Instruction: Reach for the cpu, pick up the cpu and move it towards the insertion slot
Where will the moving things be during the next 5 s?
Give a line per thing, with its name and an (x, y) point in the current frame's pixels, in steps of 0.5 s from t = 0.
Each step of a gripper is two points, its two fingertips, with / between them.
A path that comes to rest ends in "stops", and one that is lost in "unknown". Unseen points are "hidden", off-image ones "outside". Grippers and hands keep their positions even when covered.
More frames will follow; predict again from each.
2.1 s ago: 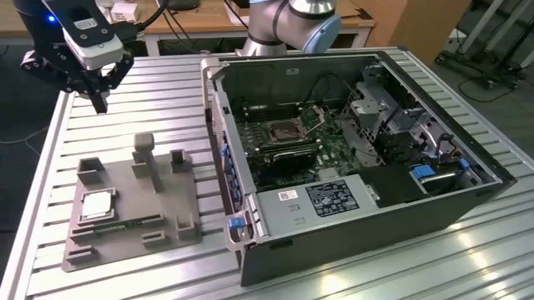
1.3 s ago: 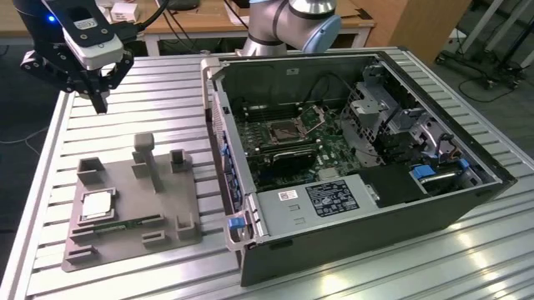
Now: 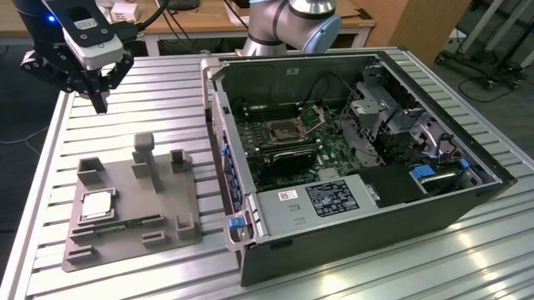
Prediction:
black two-finger gripper: (99, 113)/(105, 112) (99, 113)/(105, 112) (98, 113)/(104, 112) (95, 113)/(101, 112) (94, 115)/(101, 114) (94, 116)/(100, 116) (83, 118)/(90, 117) (74, 119)/(81, 118) (69, 119)/(76, 118) stops

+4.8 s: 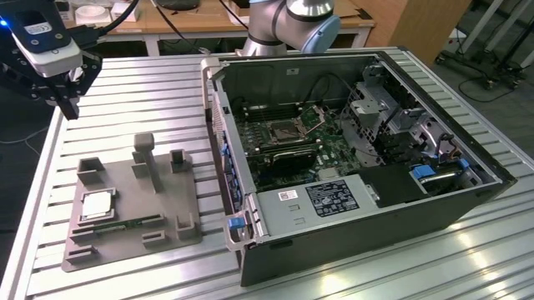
black two-finger gripper: (69, 119)/(76, 118) (67, 119)/(74, 119) (64, 120)/(71, 119) (63, 120)/(69, 119) (62, 120)/(69, 119) (57, 121)/(63, 120) (48, 122)/(55, 121) (41, 122)/(48, 121) (38, 123)/(45, 122) (38, 125)/(45, 124) (40, 131)/(47, 130)

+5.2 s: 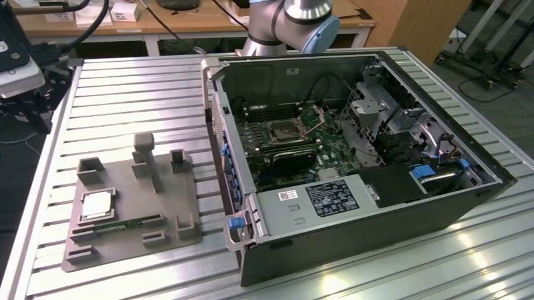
black two-finger gripper: (41, 133)/(48, 133) (42, 138)/(51, 137) (43, 143)/(55, 142) (44, 148)/(58, 147) (42, 149)/(62, 147) (40, 151)/(65, 148) (38, 152)/(68, 148) (36, 153)/(71, 148) stops

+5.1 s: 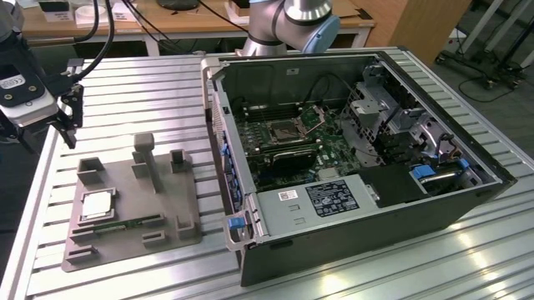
black two-finger gripper: (33, 153)/(73, 148) (30, 157)/(77, 150) (32, 161)/(79, 155) (35, 167)/(81, 160) (36, 168)/(82, 162) (37, 170)/(82, 163) (38, 171)/(83, 165) (39, 173)/(84, 166) (40, 174)/(85, 167) (42, 177)/(87, 170) (46, 182)/(90, 175)

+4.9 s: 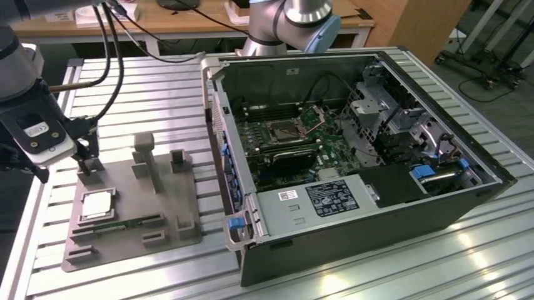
black two-finger gripper: (44, 182)/(88, 174) (52, 185)/(95, 178) (57, 187)/(99, 180) (57, 187)/(100, 180) (57, 188)/(101, 181) (58, 190)/(102, 182) (60, 194)/(104, 186) (62, 198)/(106, 190) (64, 201)/(108, 194) (67, 204)/(111, 197) (69, 207)/(112, 200)

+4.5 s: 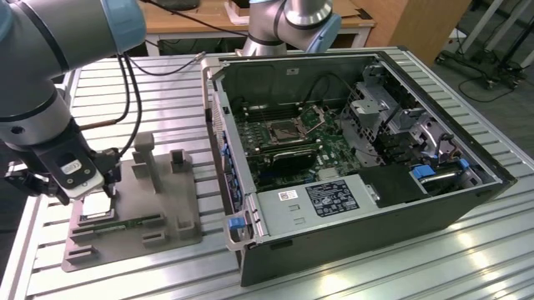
black two-finger gripper: (67, 204)/(111, 197) (69, 207)/(112, 200) (71, 209)/(114, 202) (74, 212)/(116, 203) (75, 212)/(116, 204) (77, 211)/(115, 204) (81, 209)/(112, 204) stops

